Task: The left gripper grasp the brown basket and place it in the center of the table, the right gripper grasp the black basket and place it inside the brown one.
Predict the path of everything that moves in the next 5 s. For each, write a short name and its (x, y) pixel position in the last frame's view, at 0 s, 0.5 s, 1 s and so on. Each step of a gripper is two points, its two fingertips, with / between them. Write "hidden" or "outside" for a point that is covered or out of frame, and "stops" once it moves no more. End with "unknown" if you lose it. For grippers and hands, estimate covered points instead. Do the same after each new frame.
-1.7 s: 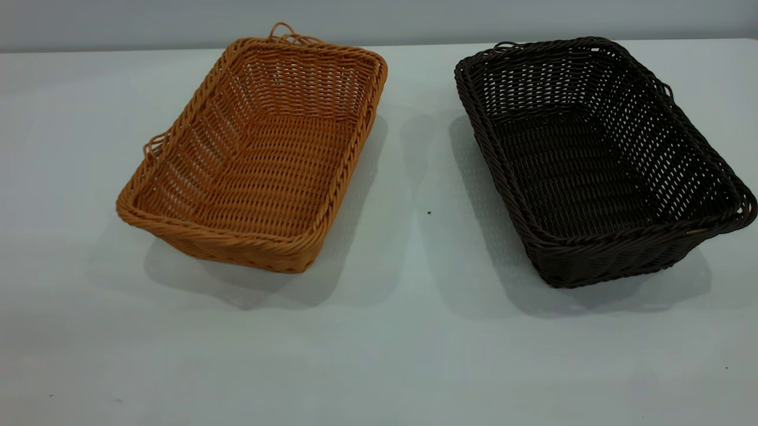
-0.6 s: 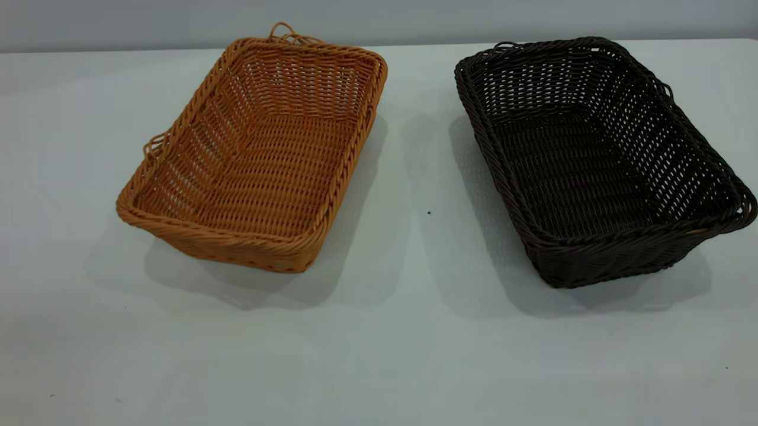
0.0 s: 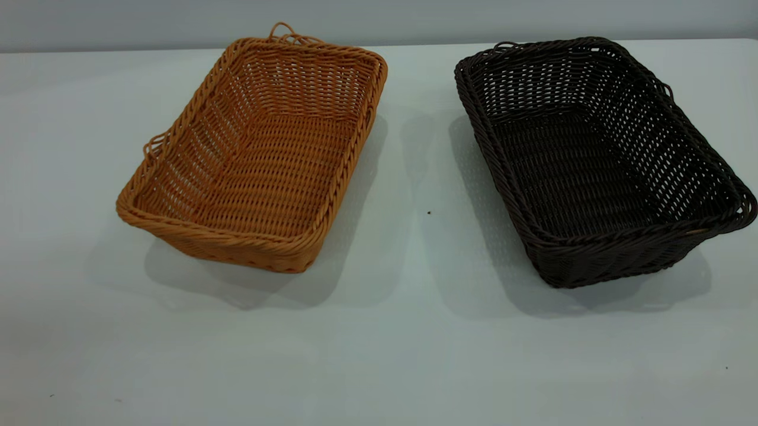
robot's left gripper: outside outside outside outside outside outside outside outside/(56, 73) (132, 120)/(180, 124) (175, 166)/(210, 169) (191, 163)/(197, 164)
robot's right gripper: outside outside outside (615, 185)/(673, 231) (513, 209)/(547, 268) (552, 239)/(585, 293) (601, 236)/(632, 288) (619, 262)/(651, 312) (617, 262)/(652, 312) (622, 271)/(646, 304) (632, 258)/(637, 266)

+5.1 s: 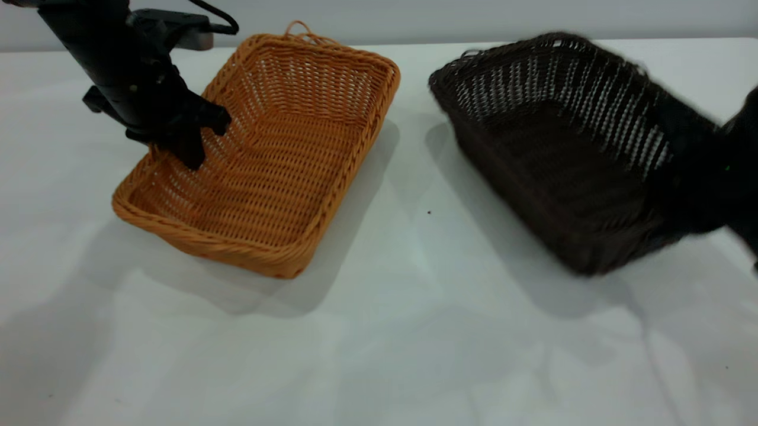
brown wicker basket: (262, 157) (303, 181) (337, 200) (344, 207) (351, 214) (313, 221) (275, 227) stops
black wicker basket: (580, 151) (547, 65) (527, 0) (551, 1) (574, 2) (455, 57) (335, 111) (305, 122) (274, 133) (244, 144) (254, 170)
robot's left gripper: (190, 161)/(196, 163) (237, 133)/(240, 137) (327, 144)/(326, 150) (344, 141)/(343, 160) (302, 31)/(302, 72) outside outside outside stops
robot's right gripper: (643, 226)/(648, 234) (597, 39)/(602, 46) outside (620, 3)/(626, 9) (680, 7)/(686, 12) (524, 117)/(531, 121) (487, 127)/(495, 131) (424, 121)/(433, 125) (426, 168)/(434, 172) (410, 177)/(419, 181) (409, 179)/(417, 183)

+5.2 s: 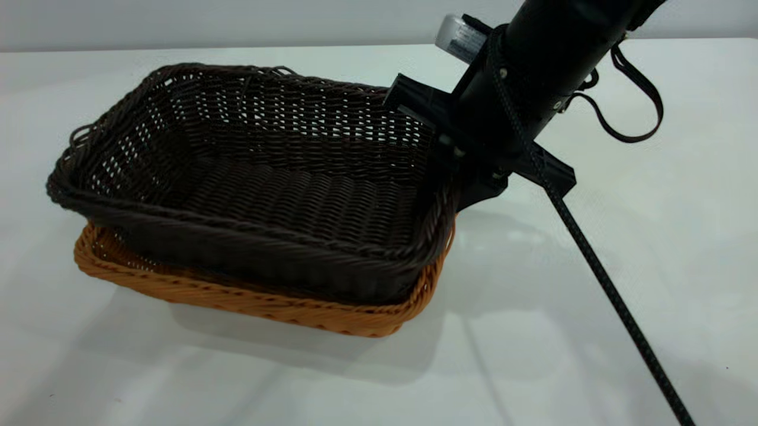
brown wicker basket: (272, 230) (325, 216) (357, 198) stops
black wicker basket: (259, 182) (321, 180) (357, 169) stops
robot's right gripper: (414, 210)/(423, 214) (465, 201)/(474, 203) (501, 181)/(511, 183) (493, 168)/(539, 174) (558, 1)/(618, 6) outside outside outside outside outside outside

